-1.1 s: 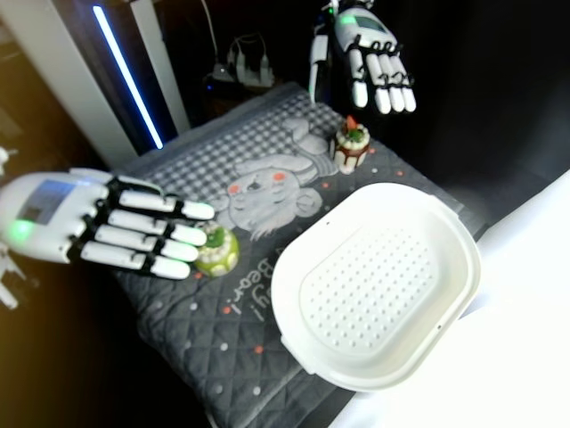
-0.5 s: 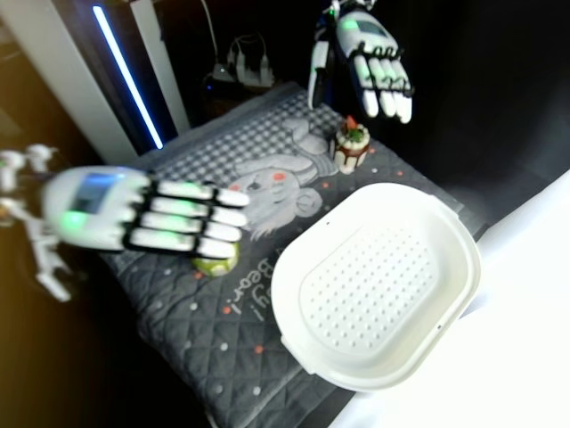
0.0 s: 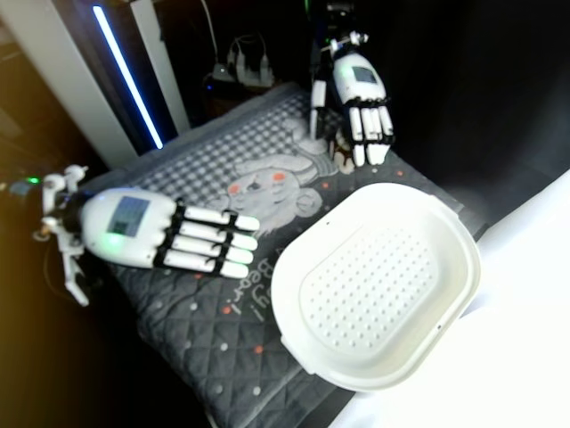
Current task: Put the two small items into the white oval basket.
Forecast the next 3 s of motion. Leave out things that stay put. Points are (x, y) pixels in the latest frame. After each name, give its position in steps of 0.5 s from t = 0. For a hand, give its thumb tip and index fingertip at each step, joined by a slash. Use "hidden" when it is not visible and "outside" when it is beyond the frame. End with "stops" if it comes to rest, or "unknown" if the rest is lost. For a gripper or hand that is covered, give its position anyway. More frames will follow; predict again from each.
chocolate toy cake with strawberry: (350, 146) (350, 132) (354, 111) (392, 157) (424, 208) (448, 269) (445, 256)
left robot hand: (208, 220)/(258, 225) (203, 230)/(226, 243) (185, 229)/(214, 243) (268, 246)/(297, 258) (323, 253)/(362, 263) (337, 245)/(397, 253) (258, 156)/(328, 136)
right robot hand: (314, 138)/(360, 165) (329, 148)/(354, 147) (332, 126)/(364, 119) (366, 173)/(423, 172) (375, 199)/(460, 215) (349, 193)/(464, 243) (322, 102)/(454, 96)

